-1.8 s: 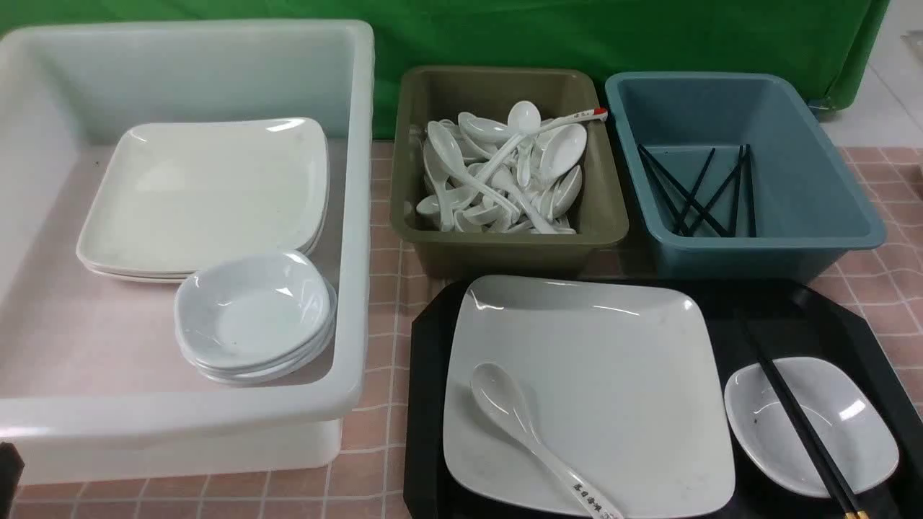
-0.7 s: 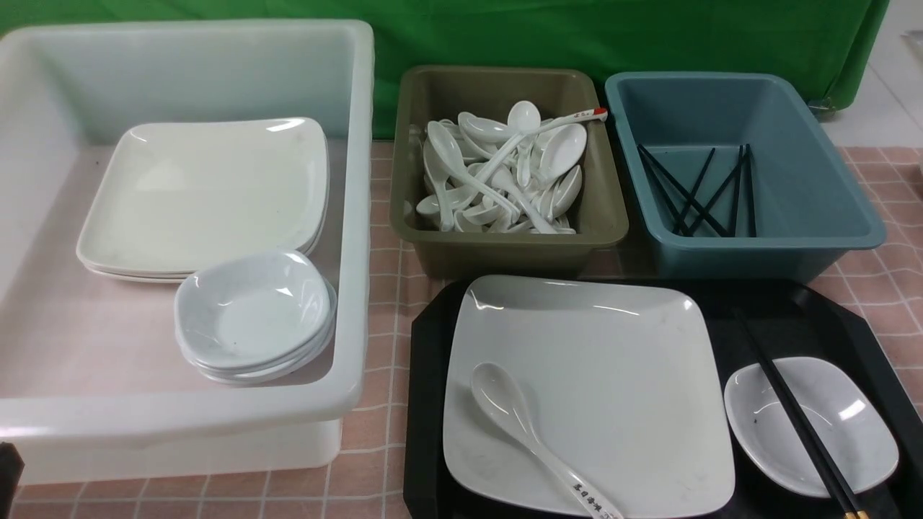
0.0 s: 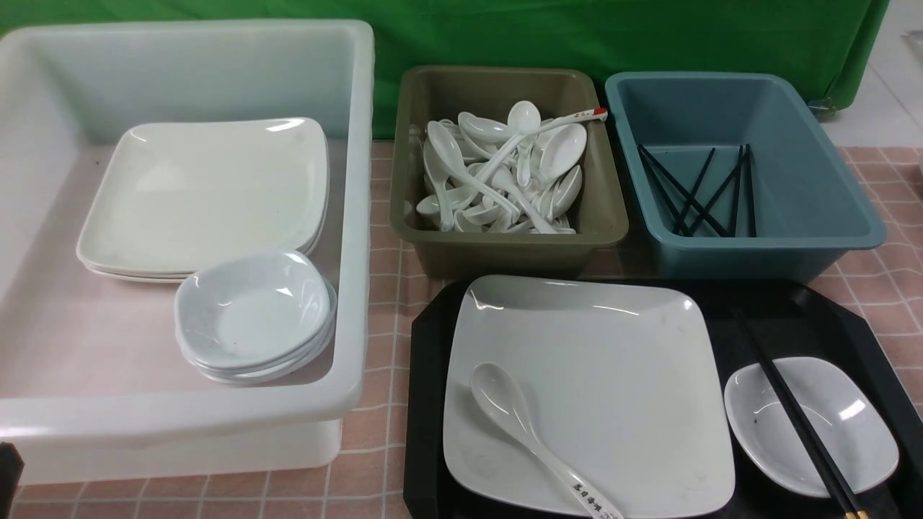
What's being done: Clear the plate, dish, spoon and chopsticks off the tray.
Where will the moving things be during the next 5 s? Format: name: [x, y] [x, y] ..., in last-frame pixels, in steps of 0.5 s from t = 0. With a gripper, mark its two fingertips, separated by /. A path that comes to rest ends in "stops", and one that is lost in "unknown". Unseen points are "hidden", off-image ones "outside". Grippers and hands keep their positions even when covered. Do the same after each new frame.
pair of black chopsticks: [803, 424] [803, 424] [803, 424] [803, 424] [807, 364] [817, 216] [776, 135] [682, 159] [684, 187] [677, 188] [675, 189]
robot's right gripper: outside outside outside [821, 458]/[880, 460] [782, 444]/[832, 435] [815, 409]/[832, 406] [768, 50]/[786, 51] [687, 137]/[727, 139] [763, 90]/[766, 90] [792, 91]/[796, 91] [791, 91]/[796, 91]

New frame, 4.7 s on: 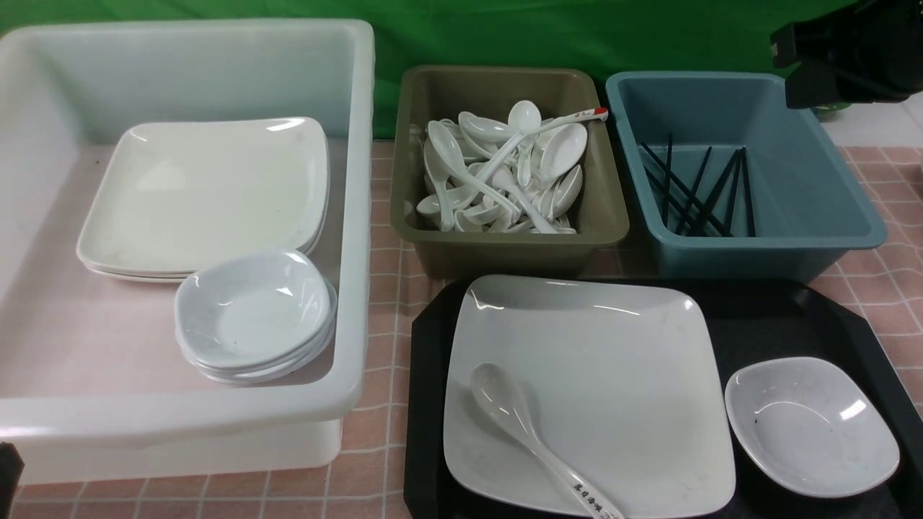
robot's right gripper: [792, 91]/[796, 91] [791, 91]/[797, 91] [795, 129]/[804, 129] [819, 204]/[828, 203] [897, 319]/[908, 318] outside outside outside outside outside outside

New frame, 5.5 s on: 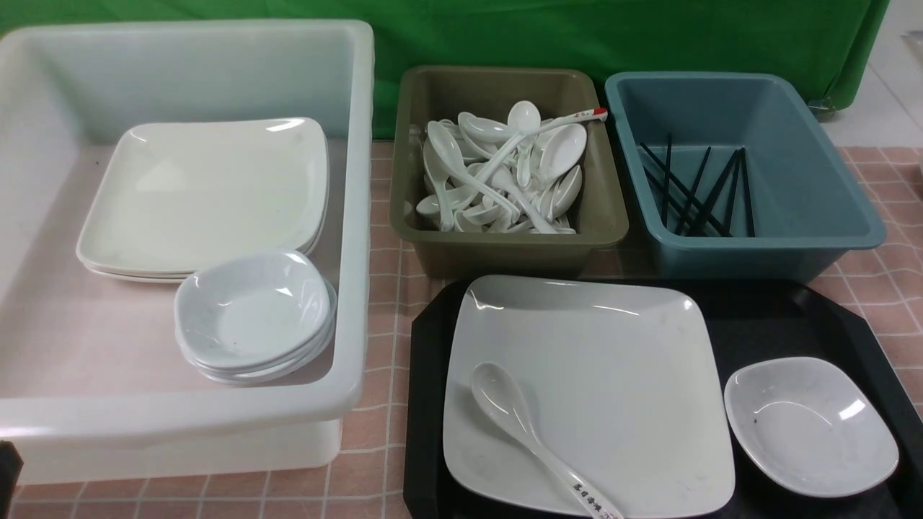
robot's left gripper: outside/[3, 457] outside/[3, 457] outside/[3, 456] outside [60, 366]/[62, 364] [321, 427]/[323, 425] [478, 465]/[485, 463] [546, 382]/[575, 380] [554, 457]/[592, 453] [559, 446]/[594, 438] [545, 470]/[580, 462]

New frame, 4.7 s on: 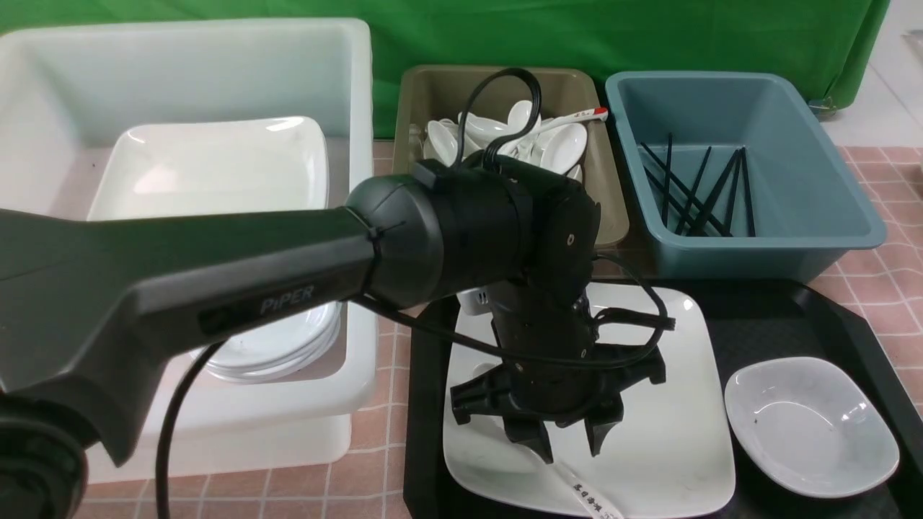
white spoon with lettering: [537, 438] [540, 438] [547, 439] [569, 428] [578, 330] [564, 221] [498, 122] [487, 140] [475, 175] stops
robot's left gripper: [555, 450]/[590, 443] [549, 464]/[594, 453] [549, 470]/[596, 460] [560, 477]/[569, 476] [539, 422]/[549, 423] [566, 224]/[576, 223] [480, 131]/[489, 130] [490, 129]/[505, 128] [464, 151]/[499, 150] [433, 29]/[434, 29] [303, 200]/[304, 200]

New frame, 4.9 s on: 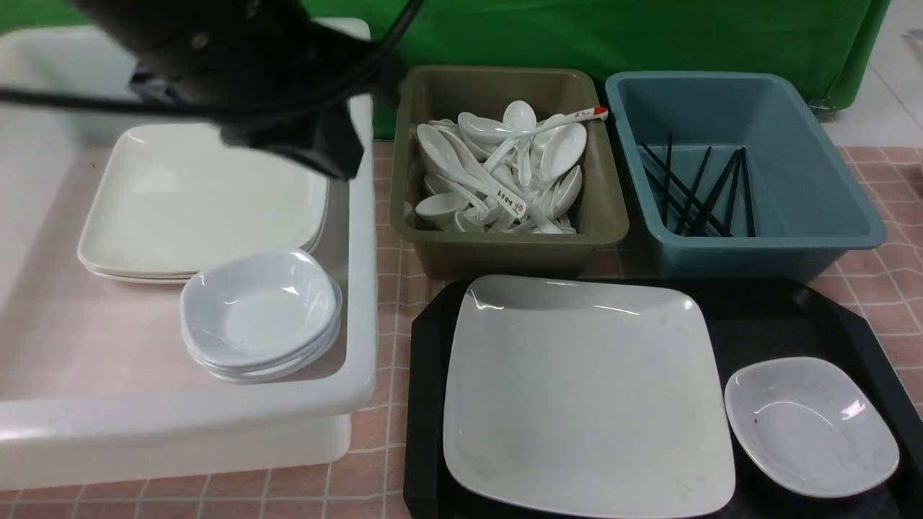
robot's left gripper: [343, 162]/[344, 162] [176, 348]/[177, 348] [124, 441]/[125, 441] [145, 435]/[146, 435] [153, 412]/[153, 412] [129, 398]/[130, 398] [62, 416]/[63, 416] [31, 445]/[32, 445] [41, 460]/[42, 460] stops

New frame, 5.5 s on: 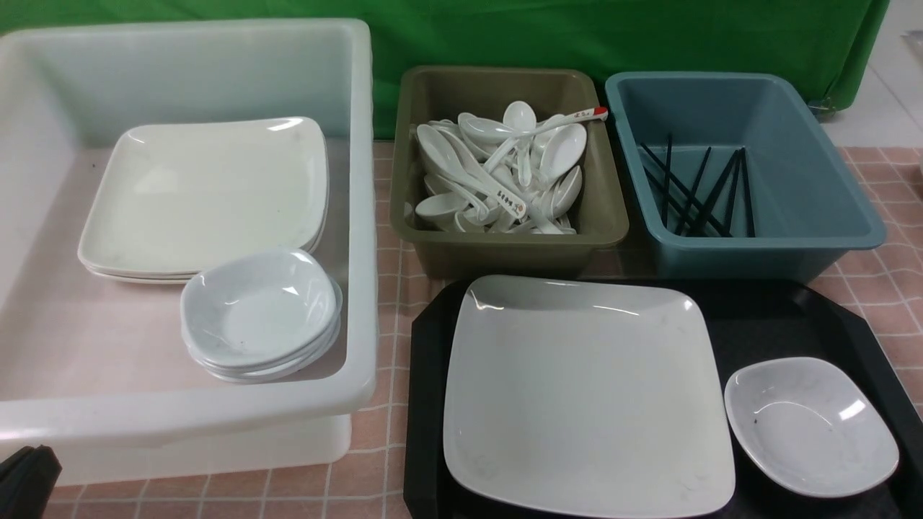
small white dish: [810, 427] [810, 427] [811, 427] [812, 427] [820, 415] [755, 334] [461, 165] [277, 228] [247, 288] [251, 301] [256, 302]
robot's right gripper: outside outside [815, 508]/[858, 490] [777, 511]/[819, 458] [786, 472]/[797, 455] [783, 377]/[792, 369] [386, 182]/[393, 173] [231, 275]/[232, 264] [248, 317]/[253, 277] [249, 272]/[265, 213] [473, 30]/[477, 26]

